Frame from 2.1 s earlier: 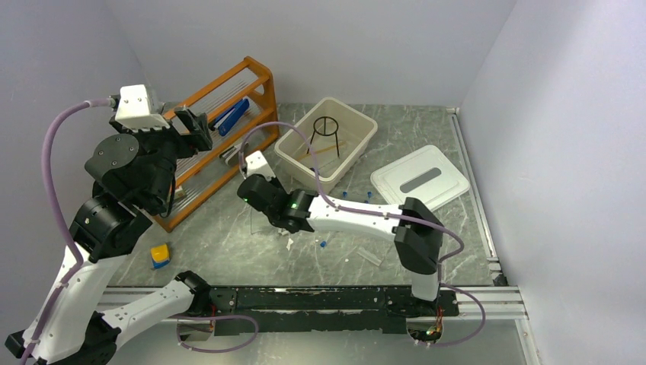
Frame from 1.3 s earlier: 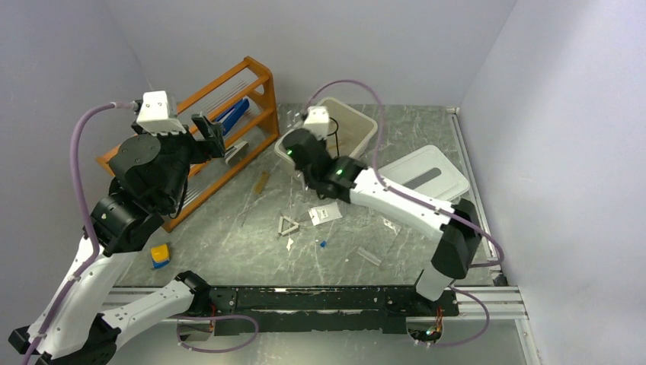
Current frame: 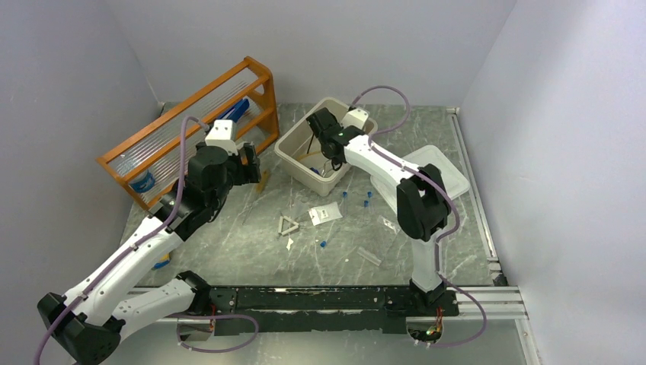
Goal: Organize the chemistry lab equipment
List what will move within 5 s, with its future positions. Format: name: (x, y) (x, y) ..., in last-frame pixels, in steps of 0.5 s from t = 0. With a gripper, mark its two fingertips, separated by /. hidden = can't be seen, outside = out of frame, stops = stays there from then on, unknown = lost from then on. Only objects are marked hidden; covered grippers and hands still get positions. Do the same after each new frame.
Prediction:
tan test tube brush: (254, 199) (254, 199) (254, 199) (254, 199) (254, 199) (254, 198) (254, 194) (283, 145) (324, 127) (342, 144) (337, 155)
robot's left gripper: (230, 158)/(259, 159) (232, 159)/(260, 160) (233, 160)/(261, 161) (240, 171)/(268, 173) (247, 196)/(264, 196) (248, 198)/(259, 197) (255, 196)/(255, 196) (283, 151)/(283, 151) (329, 133)/(329, 133) (345, 151)/(345, 151) (336, 150)/(345, 154)
robot's right gripper: (341, 149)/(342, 149) (343, 151)/(343, 152) (338, 146)/(344, 150) (340, 135)/(350, 141) (348, 151)/(358, 156) (345, 163)/(354, 167) (346, 162)/(353, 165) (354, 159)/(362, 162) (372, 157)/(382, 161) (374, 163)/(383, 167) (371, 165)/(380, 169)

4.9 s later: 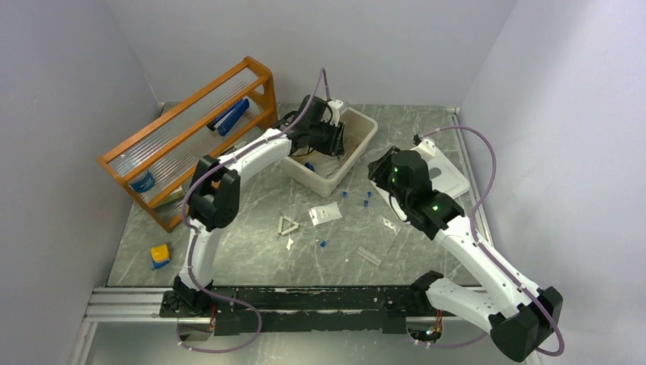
clear plastic funnel: (291, 210) (291, 210) hidden hidden hidden hidden (299, 193) (323, 151) (331, 131) hidden hidden
robot's left gripper: (339, 151)/(346, 154) (301, 165)/(317, 173) (286, 205)/(298, 209) (290, 215)/(296, 217) (296, 218)/(299, 220) (291, 219)/(293, 220) (291, 206)/(293, 207) (317, 163)/(319, 164) (314, 149)/(316, 149) (307, 153)/(309, 154) (303, 156)/(307, 157)
robot's right gripper: (371, 164)/(380, 169) (368, 171)/(378, 176) (354, 183)/(365, 189) (348, 185)/(358, 189) (348, 185)/(358, 190) (349, 184)/(358, 189) (340, 182)/(350, 185) (332, 170)/(343, 173) (344, 169)/(356, 173) (340, 174)/(351, 179) (341, 175)/(352, 180)

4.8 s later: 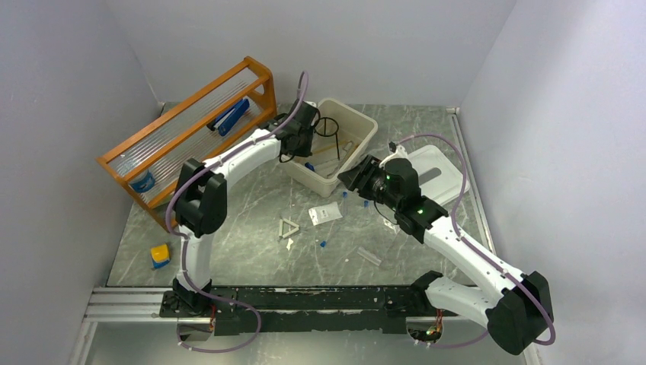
white clay triangle: (288, 229) (288, 229) (288, 229) (288, 229) (288, 229) (287, 231) (280, 232) (296, 173) (316, 153) hidden hidden
robot's left gripper: (304, 153)/(307, 153) (304, 152)/(309, 153) (279, 144)/(298, 147) (230, 157)/(255, 158) (205, 156)/(230, 152) (205, 156)/(230, 152) (205, 157)/(231, 152) (207, 158)/(232, 154) (209, 159)/(233, 154) stops
robot's right gripper: (340, 175)/(351, 180) (343, 177)/(355, 183) (318, 200)/(334, 203) (290, 220)/(304, 223) (285, 230)/(299, 233) (292, 228)/(297, 229) (289, 223)/(289, 223) (301, 174)/(301, 174) (330, 146)/(330, 146) (312, 157)/(312, 157) (304, 156)/(311, 156)

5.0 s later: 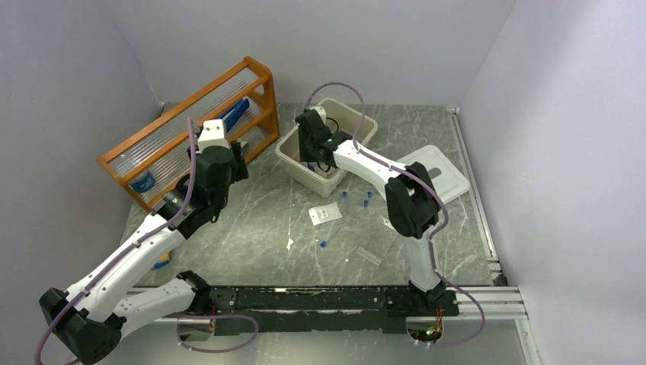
white labelled packet: (325, 213) (325, 213) (325, 213) (325, 213) (324, 213) (322, 216) (307, 207) (309, 156) (316, 160) (323, 166) (325, 166)
robot's left gripper: (214, 160)/(238, 156) (218, 160)/(246, 158) (227, 159)/(258, 159) (233, 159)/(263, 161) (234, 159)/(264, 161) (231, 158)/(261, 160) (229, 158)/(259, 159) (223, 157)/(253, 156) (223, 157)/(253, 156) (226, 158)/(256, 158) (231, 157)/(260, 158)
robot's right gripper: (304, 155)/(311, 155) (319, 143)/(333, 143) (352, 191)/(365, 192) (336, 203)/(341, 202) (328, 210)/(337, 207) (329, 211)/(329, 211) (315, 200)/(315, 200) (318, 150)/(318, 150) (311, 153)/(312, 153) (311, 150)/(320, 150) (353, 161)/(368, 164)

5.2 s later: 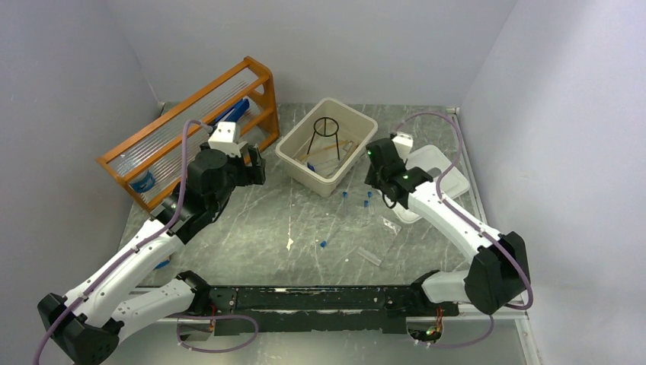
blue-capped test tube: (367, 203) (367, 203) (367, 203) (370, 194) (368, 178) (354, 173) (345, 169) (342, 171) (339, 174) (336, 178) (332, 181)
robot's left gripper: (235, 157)/(264, 159) (239, 158)/(266, 161) (239, 158)/(267, 161) (242, 158)/(270, 162) (293, 166)/(313, 173) (338, 179)/(350, 182) (344, 179)/(347, 179) (347, 182)/(350, 183) (340, 185)/(341, 186) (331, 195)/(332, 197) (329, 193)/(330, 194)
robot's right gripper: (373, 176)/(384, 180) (371, 198)/(378, 200) (370, 200)/(375, 201) (373, 198)/(374, 199) (370, 169)/(371, 170) (348, 165)/(349, 165) (343, 166)/(344, 167) (343, 167)/(343, 167) (339, 163)/(347, 167) (334, 179)/(336, 180) (333, 183)/(337, 184)

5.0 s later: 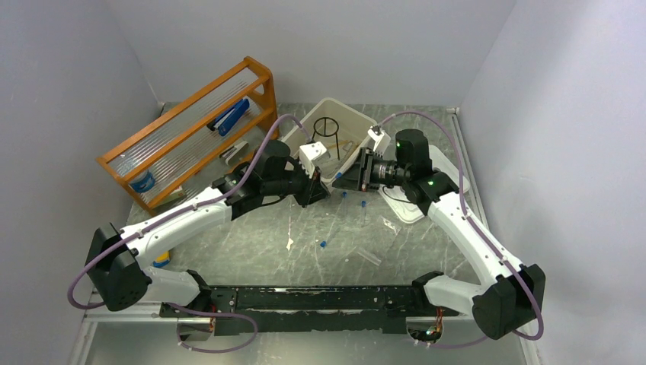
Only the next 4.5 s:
blue-capped test tube: (332, 181) (332, 181) hidden hidden hidden hidden hidden hidden hidden (378, 219)
robot's left gripper: (329, 193)/(330, 194) (329, 193)/(330, 194) (320, 181)/(333, 196) (288, 162)/(310, 174) (284, 164)/(306, 174) (283, 165)/(305, 175) (281, 166)/(303, 176) (279, 167)/(302, 176) (279, 167)/(302, 176) (293, 195)/(311, 201)
robot's right gripper: (333, 184)/(337, 184) (330, 181)/(335, 182) (338, 178)/(340, 179) (392, 188)/(395, 189) (389, 206)/(392, 207) (384, 209)/(387, 210) (376, 209)/(379, 210) (375, 213)/(378, 214) (369, 213)/(385, 217) (379, 198)/(389, 201)

